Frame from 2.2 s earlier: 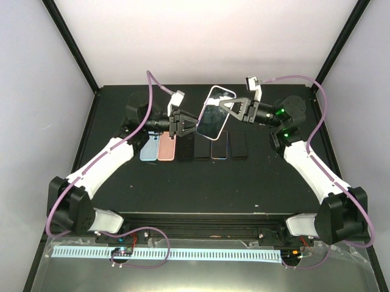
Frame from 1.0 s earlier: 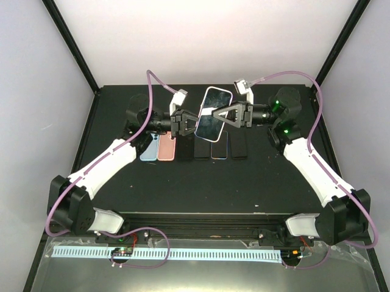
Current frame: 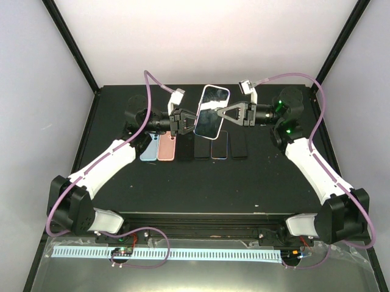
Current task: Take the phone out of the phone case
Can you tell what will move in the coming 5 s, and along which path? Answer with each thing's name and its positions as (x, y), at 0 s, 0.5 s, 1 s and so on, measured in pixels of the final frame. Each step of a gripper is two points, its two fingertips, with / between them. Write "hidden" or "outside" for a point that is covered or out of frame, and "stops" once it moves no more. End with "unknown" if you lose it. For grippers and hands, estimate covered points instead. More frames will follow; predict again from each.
pink phone case: (212, 112) (211, 113) (209, 110) (206, 111) (203, 112) (202, 112) (202, 112) (201, 112) (200, 113) (198, 114) (195, 115)
blue phone with black screen: (212, 112) (211, 113) (209, 110) (206, 111) (203, 111) (202, 111) (202, 111) (202, 111) (202, 111) (206, 108) (216, 104)
right gripper: (217, 112)/(219, 114) (216, 113)/(218, 115) (216, 107)/(216, 111) (219, 101)/(214, 109) (216, 102)/(209, 112) (202, 116)/(197, 124) (196, 120)/(194, 126) (198, 119)/(196, 125) (200, 118)/(197, 123) (206, 114)/(204, 118) (216, 109)/(214, 113)

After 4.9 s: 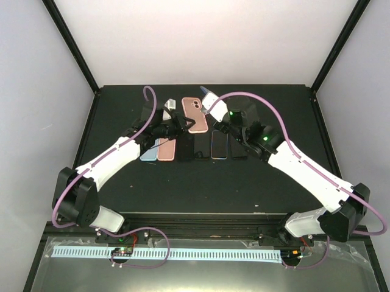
pink phone case: (195, 115) (193, 116) (192, 114) (180, 114) (151, 119) (134, 129) (132, 138) (130, 146) stops
blue phone with black screen: (214, 103) (227, 109) (269, 130) (271, 129) (272, 127) (272, 126) (272, 125) (272, 125) (272, 125) (272, 125) (257, 116)
left gripper: (195, 122)/(193, 125) (193, 122)/(191, 125) (193, 122)/(191, 125) (179, 121)/(177, 124) (151, 126)/(149, 129) (133, 135)/(131, 137) (130, 143)/(128, 145) (128, 150)/(126, 152) (130, 150)/(128, 152) (126, 146)/(125, 149) (134, 124)/(132, 128)
right gripper: (214, 109)/(212, 112) (228, 113)/(226, 116) (268, 131)/(266, 134) (270, 130)/(267, 133) (270, 128)/(268, 131) (270, 127)/(268, 130) (270, 126)/(268, 129) (270, 126)/(268, 129) (270, 126)/(268, 129) (270, 126)/(268, 129) (257, 118)/(255, 121)

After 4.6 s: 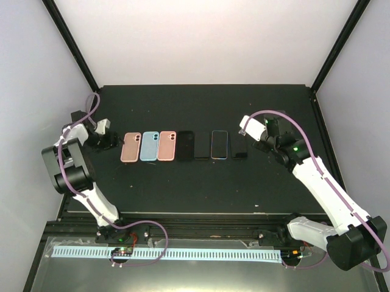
blue phone with black screen: (272, 125) (252, 113) (232, 101) (217, 98) (207, 102) (204, 104) (202, 105) (200, 106) (199, 110) (206, 121) (208, 125)
left gripper: (124, 141)/(122, 145) (138, 118)/(135, 122) (152, 95)/(148, 100) (175, 88)/(171, 95) (194, 92)/(190, 101) (197, 97)/(194, 102) (198, 100)/(197, 102) (197, 100)/(196, 102) (197, 104)/(196, 107) (204, 115)/(203, 118) (206, 119)/(205, 122)
right gripper: (270, 126)/(268, 129) (253, 116)/(250, 119) (236, 105)/(233, 109) (219, 107)/(219, 111) (208, 115)/(209, 118) (204, 117)/(206, 120) (206, 117)/(207, 123) (220, 115)/(217, 125) (230, 114)/(219, 127) (219, 120)/(213, 131) (216, 126)/(213, 131)

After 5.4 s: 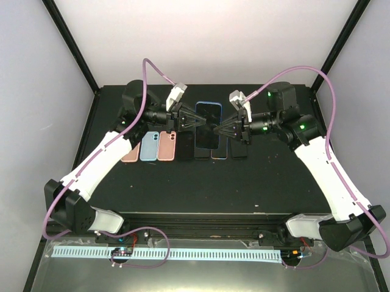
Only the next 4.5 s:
blue phone with black screen: (208, 125) (209, 125) (219, 124) (242, 129) (259, 137) (259, 141) (259, 142) stops
left gripper: (207, 120)/(205, 123) (207, 119)/(206, 123) (203, 110)/(204, 124) (198, 109)/(201, 121) (197, 108)/(202, 120) (197, 108)/(201, 120) (197, 109)/(202, 119) (194, 107)/(200, 117) (185, 102)/(187, 107) (159, 102)/(159, 105)
right gripper: (215, 128)/(213, 131) (216, 127)/(215, 130) (226, 126)/(224, 129) (247, 129)/(246, 132) (266, 133)/(265, 136) (267, 136)/(267, 139) (266, 136)/(266, 139) (266, 133)/(268, 140) (270, 123)/(271, 129) (270, 121)/(271, 124)

